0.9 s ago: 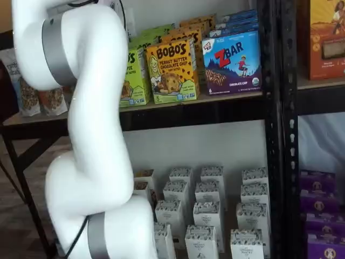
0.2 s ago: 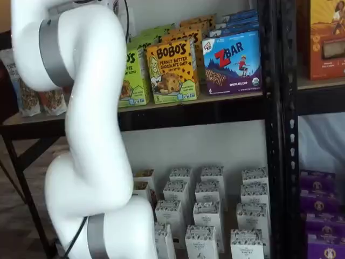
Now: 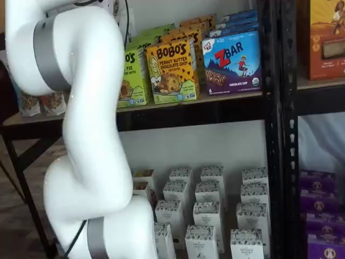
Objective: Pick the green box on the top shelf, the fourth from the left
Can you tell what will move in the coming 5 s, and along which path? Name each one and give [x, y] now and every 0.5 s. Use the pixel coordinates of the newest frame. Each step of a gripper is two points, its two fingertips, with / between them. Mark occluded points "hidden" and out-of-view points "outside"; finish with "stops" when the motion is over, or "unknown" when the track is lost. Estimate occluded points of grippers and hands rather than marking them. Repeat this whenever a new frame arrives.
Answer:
robot gripper: [88, 44]/[114, 41] [92, 48]/[118, 45] [99, 53]/[123, 49] [103, 56]/[125, 51] [106, 59]/[127, 54] [108, 61]/[128, 56] [110, 62]/[127, 57] [112, 62]/[125, 57] [112, 61]/[124, 57] stops

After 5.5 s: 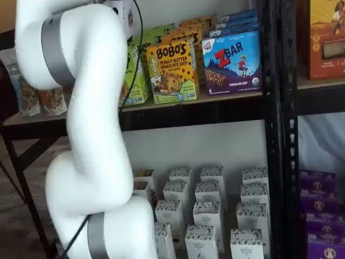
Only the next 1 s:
green Bobo's apple pie box: [123, 75] [119, 74] [112, 72]
robot gripper: [109, 58]/[121, 54] [105, 56]/[116, 52] [96, 53]/[109, 49]

